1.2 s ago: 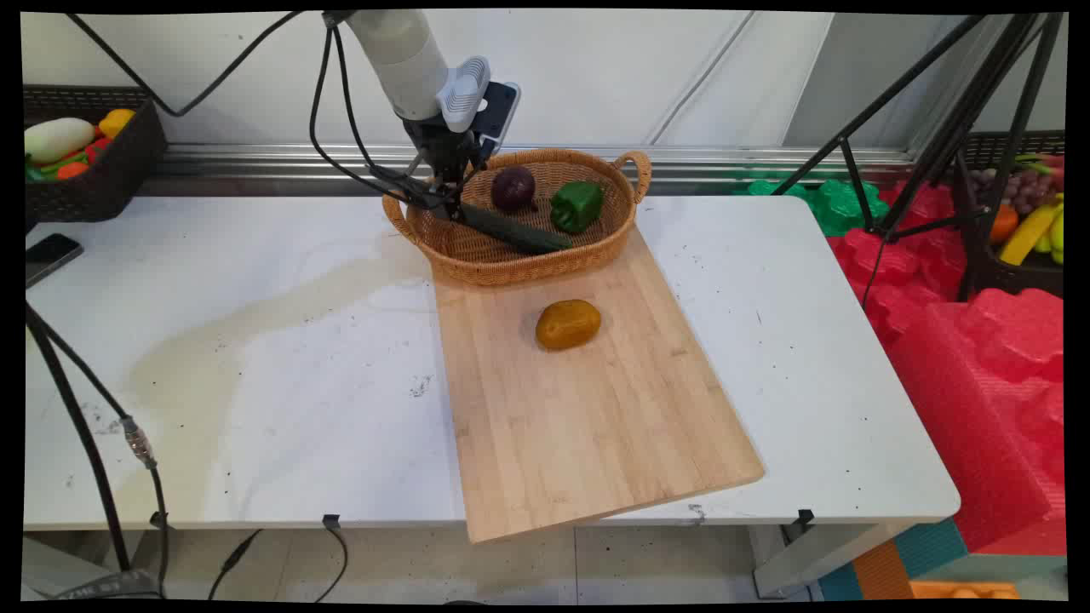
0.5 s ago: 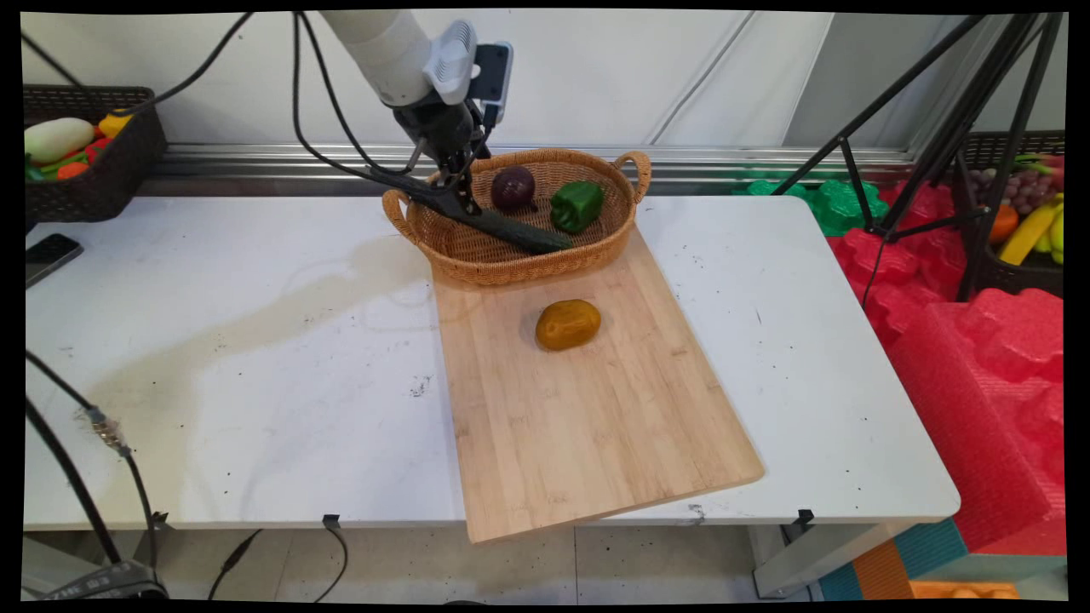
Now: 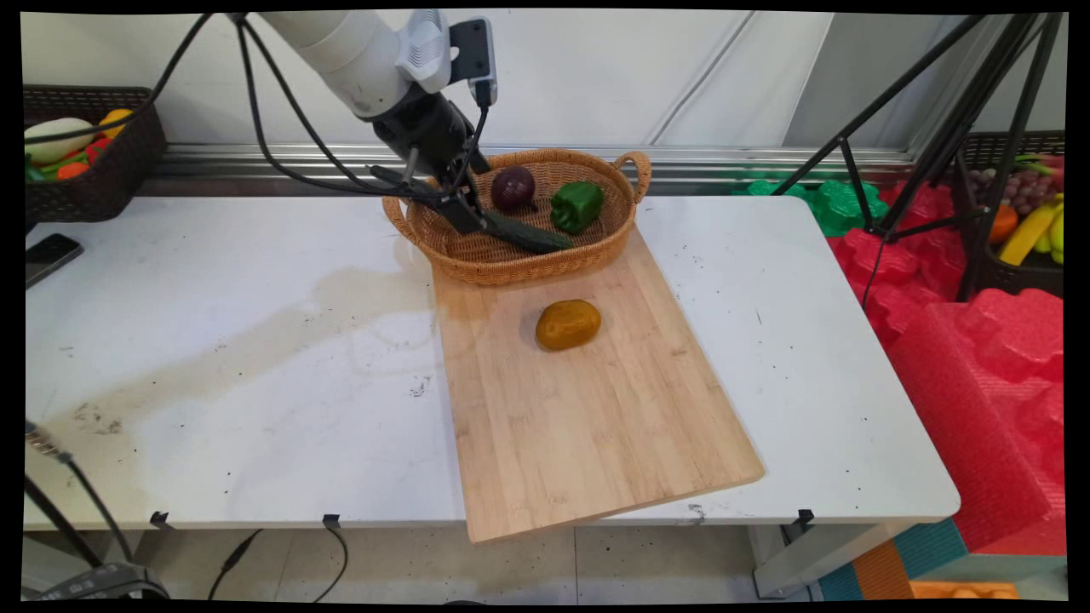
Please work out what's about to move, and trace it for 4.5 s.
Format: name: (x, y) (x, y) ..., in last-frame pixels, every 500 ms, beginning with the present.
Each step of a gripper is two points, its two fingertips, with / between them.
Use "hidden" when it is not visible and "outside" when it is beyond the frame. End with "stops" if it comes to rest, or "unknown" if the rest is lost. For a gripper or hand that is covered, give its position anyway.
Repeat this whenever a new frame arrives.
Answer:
yellow-brown potato: (567, 325) (567, 325) (567, 325) (567, 325) (567, 325) (570, 324) (570, 295) (560, 238) (541, 190) (525, 152)
black robot gripper: (473, 232)/(487, 191) (510, 252)/(516, 210) (555, 284)/(557, 243) (574, 318)/(567, 279) (576, 342)/(564, 303) (569, 338)/(562, 307) (568, 311)/(563, 280) (558, 256)/(557, 226) (542, 205)/(541, 179) (530, 165)/(528, 141)

